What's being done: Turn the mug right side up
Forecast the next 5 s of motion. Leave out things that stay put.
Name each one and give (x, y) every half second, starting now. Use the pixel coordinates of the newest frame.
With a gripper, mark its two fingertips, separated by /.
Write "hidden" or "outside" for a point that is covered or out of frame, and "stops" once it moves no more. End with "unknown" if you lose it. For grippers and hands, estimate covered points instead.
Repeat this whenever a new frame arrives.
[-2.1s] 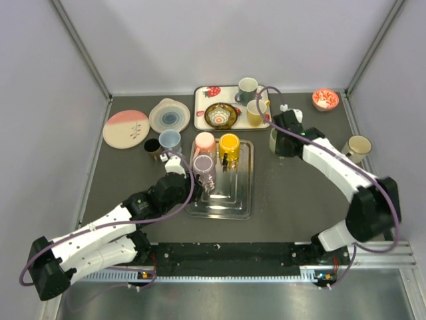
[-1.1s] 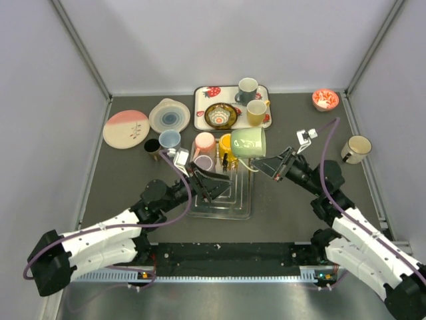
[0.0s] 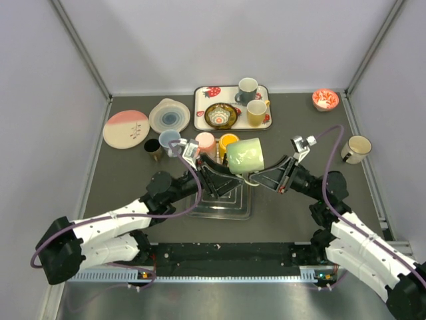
light green mug: (245, 157) (235, 156) (236, 156) (238, 155) (242, 155) (242, 161) (235, 157) (234, 162) (232, 170) stops
robot's left gripper: (241, 172)/(244, 179) (238, 171)/(240, 177) (233, 169)/(235, 174) (238, 170)/(239, 173) (240, 172)/(241, 172) (238, 176)/(239, 177) (231, 170)/(232, 171) (228, 176)/(229, 177) (225, 184)/(227, 184) stops
robot's right gripper: (250, 175)/(250, 174) (239, 174)/(238, 174) (240, 175)/(240, 174) (241, 175)/(241, 174) (242, 176)/(243, 175) (243, 183)/(244, 181) (243, 190)/(244, 187) (248, 188)/(250, 185) (269, 186)/(273, 184) (273, 187)/(277, 185) (274, 189)/(280, 187)

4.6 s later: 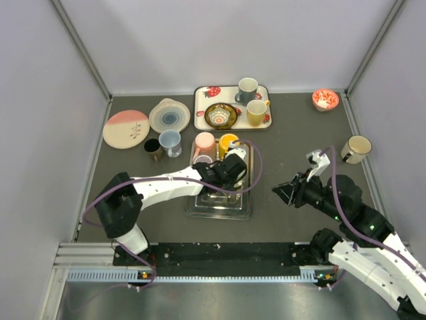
cream mug with black handle: (356, 149) (356, 149) (356, 149) (356, 149) hidden hidden (354, 150) (354, 150) (354, 151) (348, 150) (310, 153)
robot's left gripper: (226, 184)/(228, 185) (222, 182)/(224, 183) (220, 179)/(227, 181) (223, 176)/(234, 181) (207, 184)/(223, 188) (205, 185)/(221, 189) (206, 186)/(222, 191) (208, 187)/(224, 191) (209, 187)/(224, 192) (211, 188)/(225, 193) (213, 190)/(227, 194)
robot's right gripper: (273, 188)/(278, 186) (275, 189)/(281, 187) (276, 187)/(287, 184) (309, 158)/(328, 164) (333, 163)/(347, 175) (340, 158)/(352, 168) (343, 154)/(351, 161) (349, 152)/(355, 157) (351, 155)/(353, 156) (344, 154)/(345, 155) (312, 160)/(314, 161)

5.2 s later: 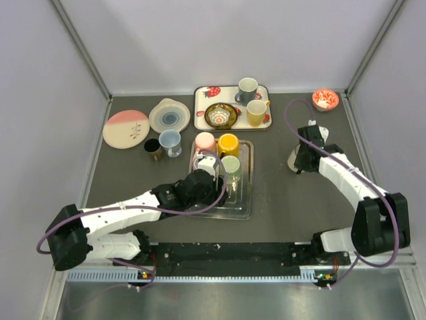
cream mug with black handle: (300, 159) (278, 154) (258, 138) (249, 144) (248, 143) (248, 142) (249, 143) (240, 146) (215, 168) (202, 190) (201, 198)
robot's left gripper: (214, 192)/(228, 195) (221, 187)/(235, 191) (235, 171)/(242, 176) (250, 165)/(253, 171) (251, 158)/(252, 161) (250, 158)/(250, 159) (251, 161)/(251, 161) (241, 163)/(241, 163) (206, 175)/(208, 176) (193, 204)/(195, 205) (192, 213)/(194, 214)
robot's right gripper: (301, 167)/(302, 167) (282, 166)/(284, 166) (266, 153)/(266, 153) (257, 161)/(257, 161) (256, 161)/(256, 161) (254, 160)/(255, 160) (254, 162)/(255, 162) (251, 174)/(254, 171) (262, 180)/(268, 176) (265, 182)/(272, 180) (264, 185)/(272, 182)

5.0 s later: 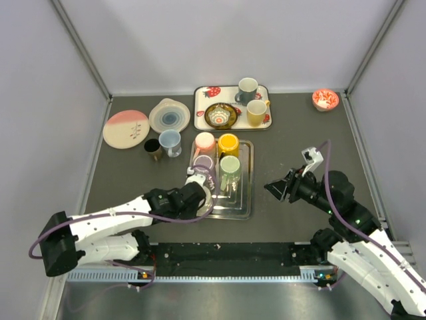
small brown patterned mug: (154, 149) (154, 149) (154, 149) (154, 149) hidden hidden hidden hidden hidden hidden (181, 137)
robot's left gripper: (192, 213)/(194, 214) (194, 211)/(196, 212) (186, 208)/(197, 212) (163, 181)/(184, 184) (144, 168)/(163, 162) (146, 163)/(158, 157) (149, 162)/(158, 158) (150, 157)/(158, 153) (153, 156)/(154, 155) (148, 155)/(149, 154) (182, 148)/(183, 148)
robot's right gripper: (265, 185)/(272, 182) (264, 186)/(272, 184) (264, 187)/(272, 184) (262, 188)/(270, 186) (261, 188)/(269, 186) (260, 188)/(268, 185) (259, 188)/(266, 185) (258, 190)/(265, 187) (258, 192)/(265, 189) (257, 193)/(264, 190) (250, 187)/(255, 186)

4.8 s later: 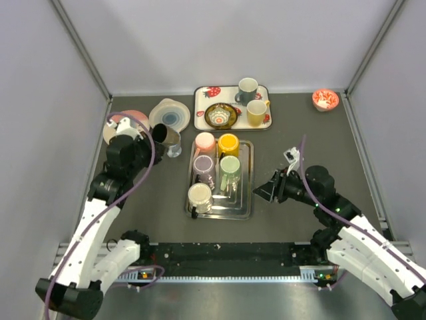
small brown patterned mug: (166, 136) (213, 139) (237, 140) (246, 143) (247, 142) (250, 144) (249, 141) (245, 144) (244, 152) (249, 162) (255, 166)
robot's left gripper: (164, 147)/(165, 146) (209, 153)/(210, 153) (230, 152)/(230, 152) (237, 157)/(237, 157) (237, 155)/(237, 155) (243, 159)/(243, 159) (243, 157)/(243, 157) (244, 160)/(245, 161) (233, 166)/(236, 167) (209, 163)/(213, 164) (187, 167)/(194, 166)
robot's right gripper: (253, 190)/(259, 188) (247, 176)/(250, 175) (244, 165)/(245, 165) (244, 162)/(245, 161) (245, 161)/(246, 159) (245, 158)/(246, 157) (246, 154)/(246, 154) (244, 155)/(244, 154) (245, 163)/(245, 162) (251, 172)/(251, 172) (259, 176)/(260, 176)

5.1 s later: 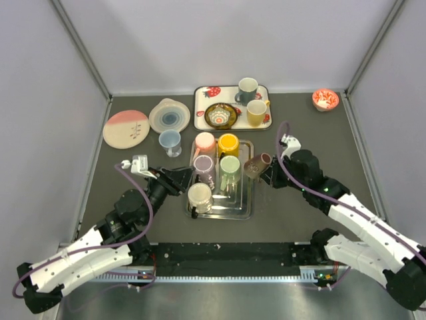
small brown patterned mug: (257, 166) (254, 151) (246, 150) (244, 152) (244, 154) (243, 157) (243, 160) stops
robot's left gripper: (186, 167)/(194, 167) (183, 168)/(191, 168) (179, 169)/(187, 168) (179, 170)/(187, 169) (180, 171)/(188, 170) (181, 172)/(189, 172) (181, 173)/(190, 172) (173, 167)/(189, 164) (162, 151)/(179, 147) (162, 147)/(175, 146) (165, 144)/(176, 143)
robot's right gripper: (261, 175)/(262, 175) (260, 160)/(261, 160) (252, 154)/(253, 154) (249, 157)/(250, 157) (247, 161)/(248, 161) (246, 165)/(247, 164) (246, 169)/(250, 168) (256, 156)/(265, 154) (267, 160)/(277, 159) (268, 164)/(278, 162) (268, 165)/(277, 163)

